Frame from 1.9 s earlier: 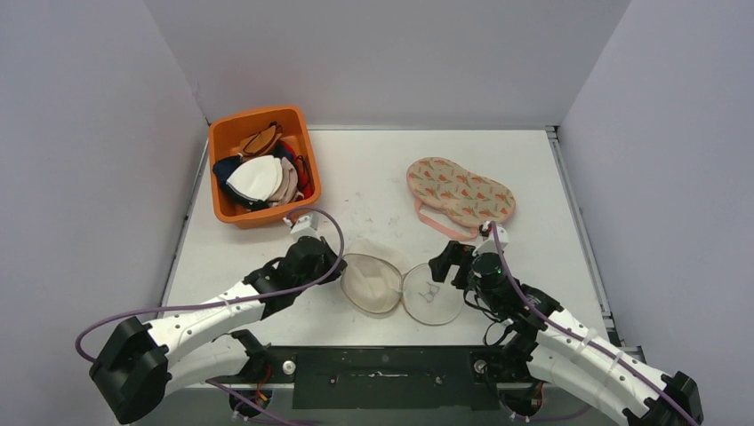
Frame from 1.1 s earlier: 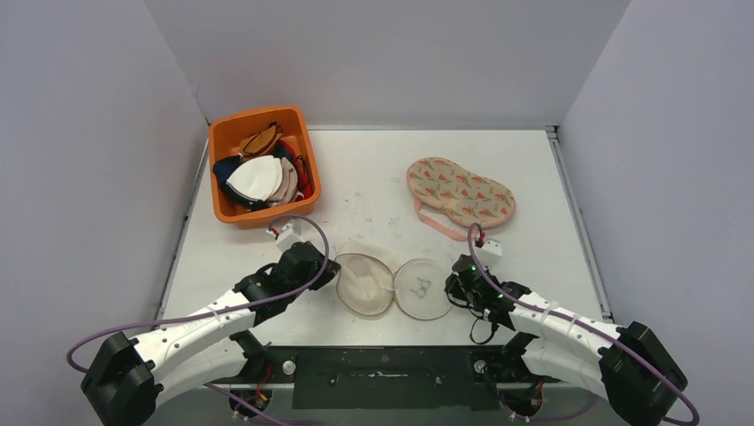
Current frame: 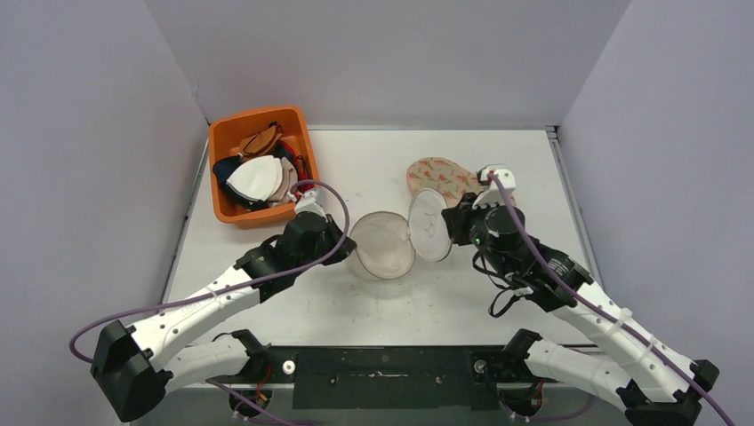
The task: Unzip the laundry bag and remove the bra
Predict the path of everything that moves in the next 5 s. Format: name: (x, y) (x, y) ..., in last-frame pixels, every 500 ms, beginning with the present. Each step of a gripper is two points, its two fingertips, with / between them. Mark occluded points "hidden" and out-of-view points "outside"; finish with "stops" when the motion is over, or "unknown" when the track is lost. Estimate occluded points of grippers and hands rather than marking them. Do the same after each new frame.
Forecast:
round white mesh laundry bag: (398, 239) (400, 245) (399, 248) (397, 249) (398, 250) (398, 252) (399, 234) (396, 240) (393, 244) (389, 249) (386, 254)
robot's left gripper: (353, 243)/(355, 243) (357, 214)/(359, 214) (355, 227)/(356, 226) (352, 256)/(353, 255) (334, 253)/(361, 248) (348, 253)/(356, 252) (355, 246)/(357, 246) (352, 241)/(353, 240) (354, 249)/(356, 248) (353, 243)/(354, 243) (353, 252)/(354, 251)
robot's right gripper: (444, 211)/(448, 210) (456, 186)/(460, 185) (446, 194)/(449, 193) (437, 219)/(440, 218) (437, 222)/(440, 222) (434, 223)/(438, 222) (435, 195)/(439, 194) (439, 194)/(442, 193) (436, 208)/(439, 206) (426, 201)/(430, 199) (414, 218)/(418, 216)

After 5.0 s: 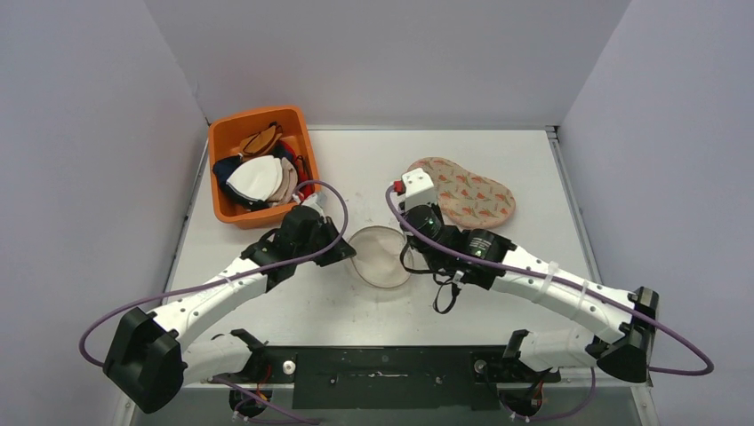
round white mesh laundry bag: (385, 254) (382, 247) hidden hidden (373, 265) stops
robot's left gripper: (353, 252)/(355, 251) (360, 241)/(362, 241) (366, 252)/(367, 251) (367, 250)/(368, 249) (358, 258)/(359, 258) (343, 265)/(345, 264) (320, 268)/(338, 259) (331, 277)/(346, 269) (339, 270)/(347, 265) (343, 269)/(345, 268) (343, 274)/(344, 273)
robot's right gripper: (414, 218)/(418, 217) (417, 188)/(421, 187) (411, 207)/(415, 205) (379, 228)/(382, 226) (358, 253)/(372, 243) (378, 237)/(401, 227) (391, 248)/(413, 239) (396, 255)/(418, 246) (395, 256)/(416, 248) (391, 257)/(415, 251) (391, 255)/(407, 256)

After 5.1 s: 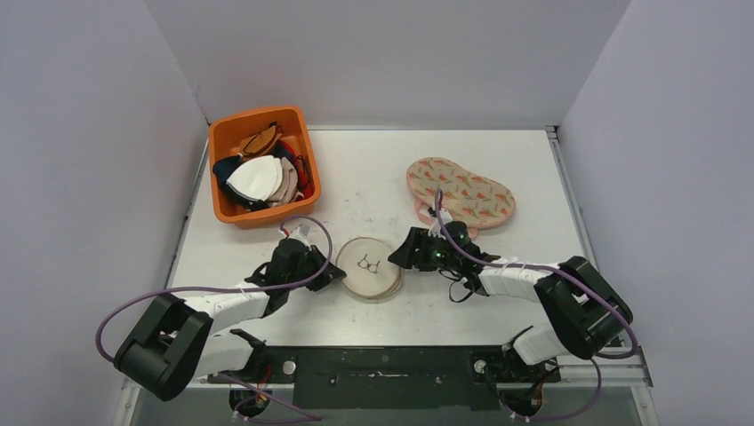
round white mesh laundry bag: (369, 268) (373, 269) (376, 275) (377, 281) (379, 278) (381, 275) (382, 271) (376, 265) (366, 258) stops
robot's left gripper: (343, 274)/(344, 273) (348, 276)/(349, 275) (352, 281)/(353, 280) (349, 286)/(351, 286) (352, 283)/(354, 282) (353, 277)/(355, 277) (355, 272)/(357, 272) (351, 267)/(352, 266) (343, 259)/(344, 258) (335, 265)/(337, 264) (336, 264)/(337, 263)
robot's right gripper: (390, 257)/(406, 258) (397, 265)/(403, 265) (395, 270)/(399, 269) (400, 284)/(404, 284) (400, 281)/(417, 278) (392, 266)/(417, 259) (383, 269)/(405, 264) (386, 268)/(405, 265) (388, 268)/(409, 265) (386, 261)/(406, 262) (384, 257)/(388, 257)

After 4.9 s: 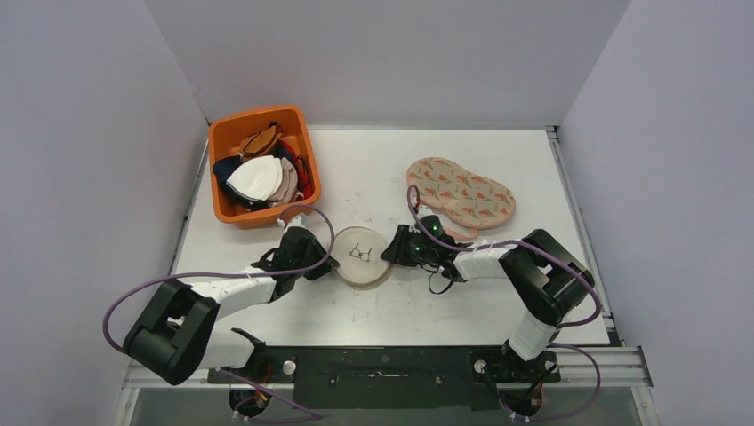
round white mesh laundry bag: (360, 257) (373, 270) (383, 280) stops
robot's left gripper: (335, 264)/(337, 263) (327, 262)/(345, 254) (337, 271)/(359, 264) (344, 271)/(361, 267) (355, 271)/(358, 270) (356, 273)/(362, 271) (357, 274)/(362, 273) (356, 274)/(365, 272) (347, 263)/(360, 260) (366, 270)/(369, 269) (364, 277)/(367, 276)
robot's right gripper: (382, 256)/(388, 256) (399, 269)/(403, 269) (407, 278)/(412, 277) (402, 277)/(416, 276) (399, 277)/(412, 276) (396, 271)/(413, 268) (385, 269)/(401, 265) (402, 260)/(415, 256) (387, 273)/(393, 271) (388, 281)/(394, 279) (392, 286)/(398, 284)

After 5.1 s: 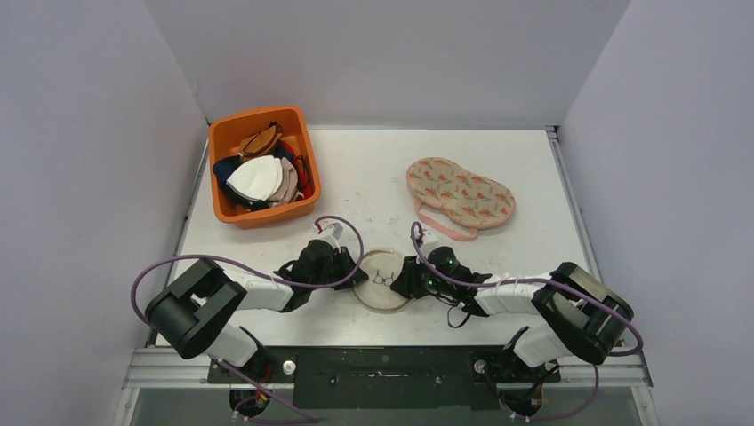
round white mesh laundry bag: (383, 280) (383, 280) (383, 280) (383, 280) (383, 280) (383, 276) (383, 273) (381, 267) (367, 244) (353, 200) (349, 175)
robot's left gripper: (364, 276)/(367, 276) (363, 275)/(367, 275) (349, 265)/(362, 263) (333, 285)/(357, 277) (351, 277)/(367, 273) (354, 274)/(365, 270) (356, 274)/(362, 272) (351, 268)/(360, 264) (325, 263)/(348, 254) (304, 263)/(326, 255) (295, 264)/(319, 256)
robot's right gripper: (392, 286)/(398, 284) (393, 285)/(399, 283) (390, 269)/(409, 261) (405, 273)/(427, 271) (407, 271)/(429, 269) (406, 280)/(427, 280) (404, 277)/(414, 277) (398, 265)/(404, 265) (387, 243)/(391, 245) (371, 201)/(375, 203) (367, 178)/(371, 180)

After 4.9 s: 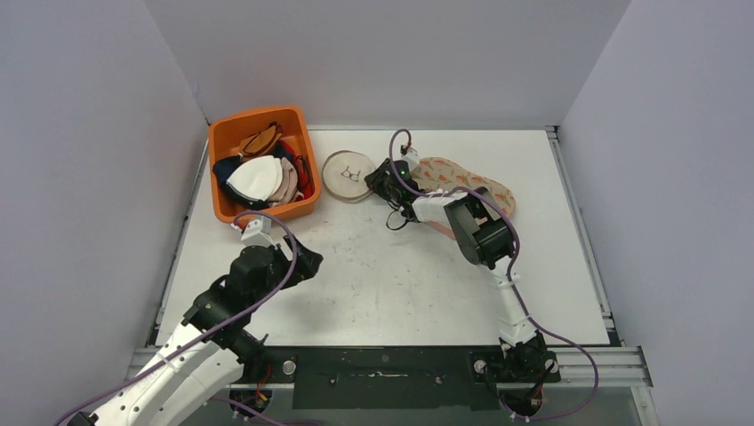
beige patterned pouch with pink strap: (459, 194) (459, 194) (459, 194) (459, 194) (459, 194) (457, 199) (451, 208) (449, 208) (446, 208) (430, 204) (430, 204)
robot's left gripper: (296, 264)/(320, 256) (292, 263)/(317, 255) (290, 262)/(319, 251) (325, 266)/(351, 257) (337, 264)/(362, 255) (332, 268)/(356, 258) (335, 271)/(357, 262) (337, 275)/(360, 266) (338, 277)/(361, 270) (336, 278)/(359, 272) (347, 275)/(370, 265)
robot's right gripper: (367, 179)/(372, 181) (355, 173)/(377, 182) (377, 153)/(407, 158) (454, 211)/(488, 221) (509, 210)/(528, 237) (499, 217)/(504, 227) (468, 240)/(477, 251) (471, 222)/(498, 240) (473, 215)/(497, 234) (425, 250)/(451, 260) (447, 233)/(476, 245)

